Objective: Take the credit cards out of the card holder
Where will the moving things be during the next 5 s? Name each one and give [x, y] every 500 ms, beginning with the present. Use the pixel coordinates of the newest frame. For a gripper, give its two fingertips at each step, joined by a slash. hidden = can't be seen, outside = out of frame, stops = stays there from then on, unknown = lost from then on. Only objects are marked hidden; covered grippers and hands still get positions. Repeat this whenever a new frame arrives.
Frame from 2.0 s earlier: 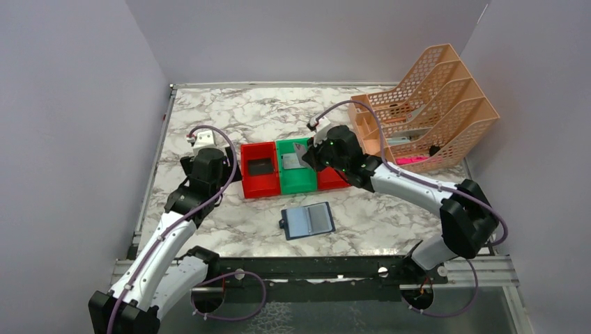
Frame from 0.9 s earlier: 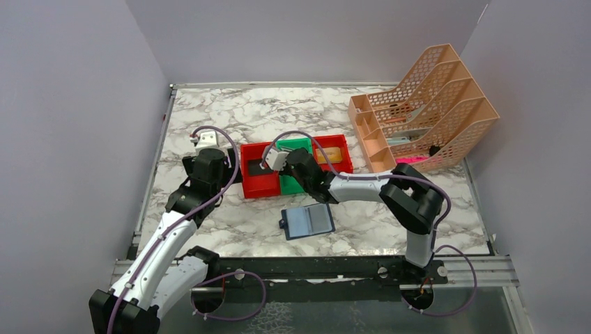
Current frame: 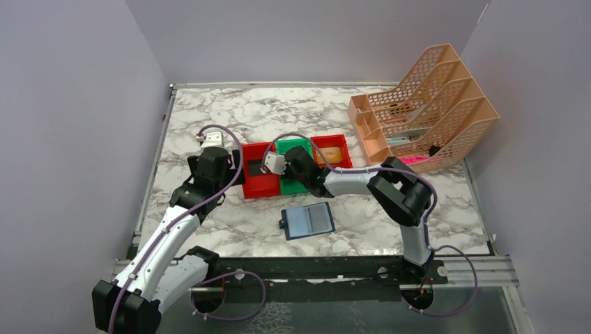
robot's left gripper: [209, 174]/[237, 170] [210, 174]/[239, 171] [211, 174]/[239, 171] [220, 174]/[247, 173] [266, 190]/[283, 193] [278, 214]/[295, 217] [281, 218]/[296, 221] [283, 222]/[291, 223] [283, 222]/[290, 224] [283, 221]/[289, 222] [279, 221]/[285, 222]
robot's right gripper: [293, 162]/[294, 160] [295, 165]/[297, 159] [292, 154]/[297, 147] [319, 176]/[332, 171] [320, 211]/[329, 211] [320, 219]/[329, 220] [319, 219]/[328, 220] [318, 220]/[325, 221] [312, 221]/[318, 221] [299, 224]/[305, 224] [293, 230]/[300, 229]

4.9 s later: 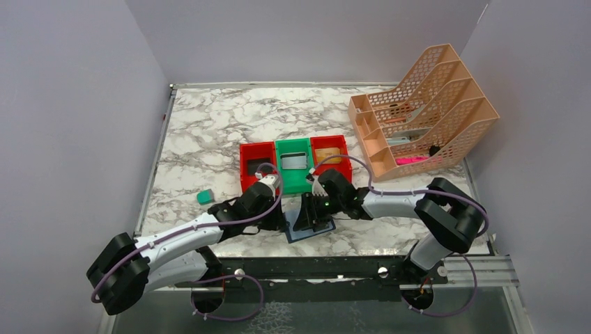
black credit card: [319, 220] [319, 220] [319, 220] [319, 220] [316, 221] [313, 221] [312, 222] [311, 222] [310, 222] stops
robot's left gripper: [280, 221]/[285, 222] [276, 219]/[284, 220] [274, 221]/[287, 223] [295, 207]/[307, 209] [307, 221]/[316, 222] [303, 221]/[308, 222] [302, 221]/[307, 221] [300, 222]/[306, 222] [304, 222]/[304, 222] [299, 222]/[300, 222] [298, 223]/[299, 223]
robot's right gripper: [294, 229]/[301, 229] [291, 227]/[298, 227] [315, 208]/[325, 208] [321, 214]/[327, 213] [320, 217]/[324, 217] [320, 219]/[324, 219] [314, 221]/[317, 221] stops

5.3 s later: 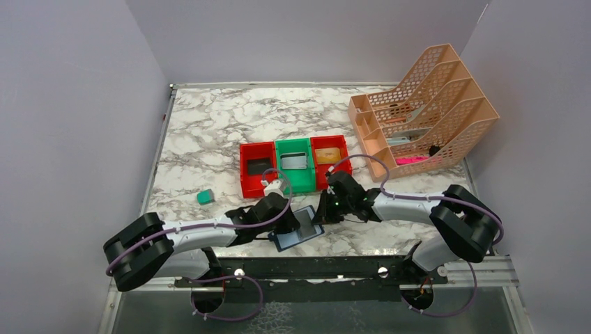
robot's right gripper: [313, 222]/[314, 222] [314, 222]/[314, 222] [313, 221]/[313, 221] [313, 221]/[313, 221] [313, 222]/[313, 222] [315, 220]/[315, 220] [324, 226]/[325, 226] [308, 216]/[314, 216] [308, 226]/[310, 226] stops

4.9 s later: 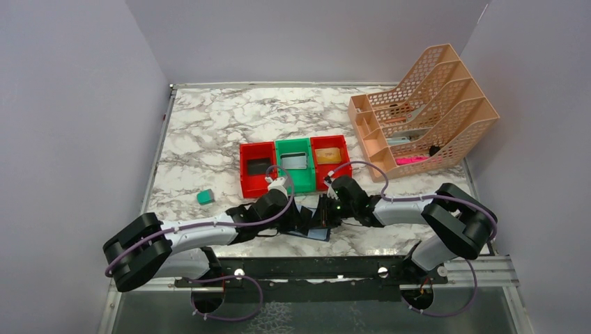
robot's left gripper: [301, 222]/[305, 222] [304, 219]/[304, 219] [305, 214]/[305, 214] [301, 195]/[301, 195] [273, 167]/[273, 167] [250, 161]/[250, 161] [257, 165]/[257, 165] [258, 161]/[258, 161] [260, 163]/[260, 163] [259, 167]/[260, 172] [255, 157]/[261, 173]
robot's right gripper: [308, 227]/[309, 227] [308, 227]/[310, 227] [312, 220]/[314, 220] [326, 199]/[332, 200] [338, 194]/[344, 194] [339, 195]/[346, 195] [338, 197]/[346, 197] [337, 198]/[346, 198] [336, 200]/[345, 201] stops

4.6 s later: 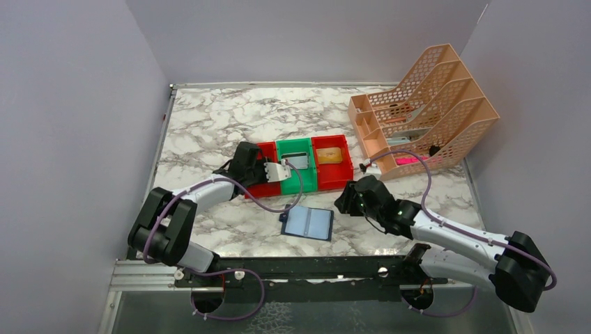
robot's left gripper: [259, 167]/[260, 174] [253, 151]/[262, 170] [252, 154]/[271, 156] [259, 175]/[265, 174] [258, 176]/[263, 175] [258, 168]/[263, 168] [256, 168]/[265, 167] [275, 208]/[285, 208] [284, 217]/[294, 218] [288, 223]/[295, 224] [289, 223]/[295, 224]
robot's right gripper: [336, 202]/[345, 203] [335, 203]/[345, 203] [335, 205]/[345, 205] [335, 205]/[345, 206] [335, 205]/[345, 206] [336, 207]/[347, 207] [331, 209]/[341, 210] [321, 220]/[328, 222] [320, 223]/[325, 224] [313, 219]/[318, 219] [304, 218]/[311, 218]

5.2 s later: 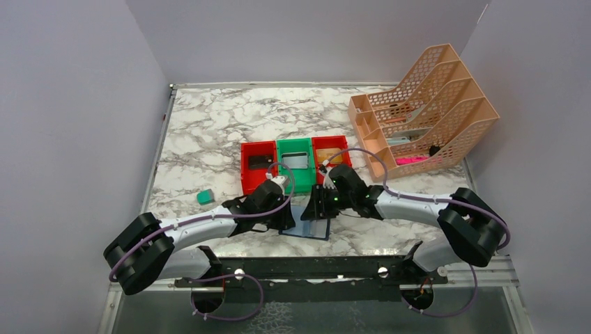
robot's left gripper: [289, 223]/[295, 224] [289, 223]/[295, 224] [286, 220]/[293, 221] [291, 215]/[302, 217] [289, 223]/[301, 224] [294, 224]/[305, 225] [303, 224]/[308, 224] [303, 222]/[306, 223] [291, 214]/[303, 216] [281, 212]/[295, 213] [260, 196]/[286, 199]
robot's right gripper: [301, 218]/[309, 218] [293, 221]/[301, 220] [303, 220]/[312, 219] [308, 219]/[315, 219] [307, 219]/[314, 219] [308, 219]/[314, 219] [307, 220]/[313, 220] [310, 218]/[317, 218] [323, 209]/[333, 209] [334, 213]/[337, 213] [331, 187]/[347, 184]

